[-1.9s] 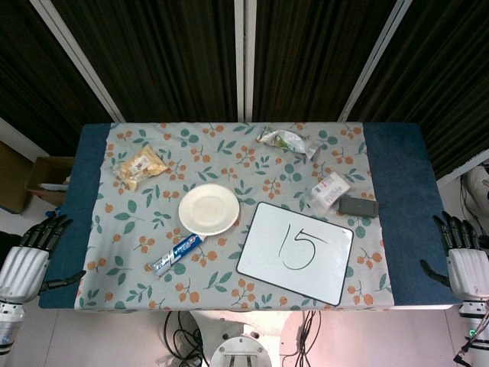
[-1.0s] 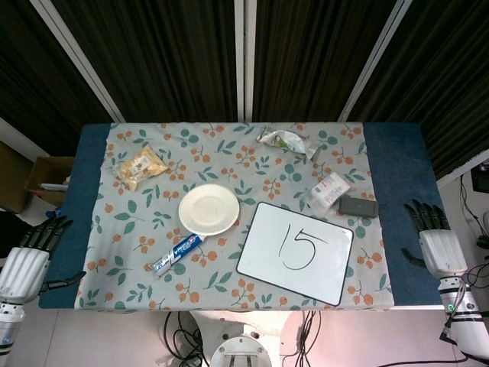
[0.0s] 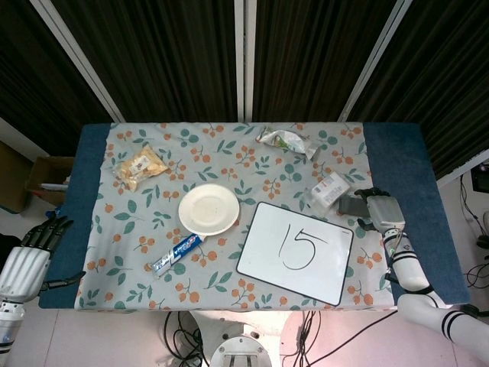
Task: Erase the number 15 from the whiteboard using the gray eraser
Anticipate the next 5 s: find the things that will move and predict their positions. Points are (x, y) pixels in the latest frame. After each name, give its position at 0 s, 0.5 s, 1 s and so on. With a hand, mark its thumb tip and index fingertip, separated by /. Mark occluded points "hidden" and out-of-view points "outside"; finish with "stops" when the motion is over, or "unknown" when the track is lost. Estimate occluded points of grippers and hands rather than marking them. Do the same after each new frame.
gray eraser: (358, 207) (358, 207) (358, 208) (359, 208) (358, 205) (329, 234) (316, 262) (305, 264) (298, 241) (296, 223) (295, 234)
left robot hand: (86, 273)/(73, 221) (86, 273)/(74, 221) (86, 273)/(73, 221) (85, 273)/(72, 221) (84, 272)/(71, 221) (83, 272)/(70, 221) (81, 272)/(68, 220) (79, 273)/(65, 221) stops
right robot hand: (358, 219)/(355, 193) (356, 217)/(352, 195) (355, 216)/(351, 196) (356, 216)/(352, 196) (354, 214)/(351, 193) (329, 244)/(320, 223) (318, 271)/(305, 252) (308, 273)/(295, 254) (299, 250)/(288, 231) (296, 233)/(286, 212) (296, 243)/(285, 223)

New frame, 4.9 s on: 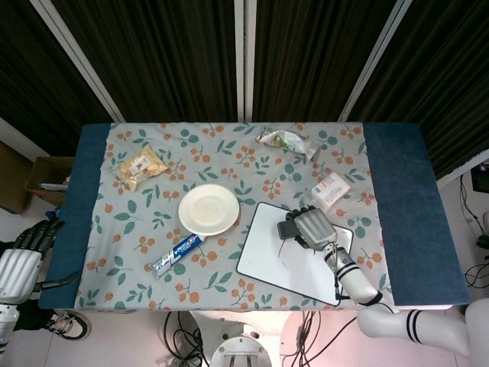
gray eraser: (296, 228) (289, 257) (291, 252) (306, 235) (309, 250) (300, 268) (295, 248) (300, 240) (316, 250) (349, 232) (379, 204)
right robot hand: (296, 237)/(287, 217) (292, 266)/(278, 247) (294, 262)/(279, 243) (306, 245)/(295, 225) (309, 259)/(298, 239) (303, 277)/(289, 258) (296, 257)/(283, 238) (300, 249)/(289, 230) (317, 259)/(305, 240) (348, 241)/(340, 220) (375, 213)/(372, 193)

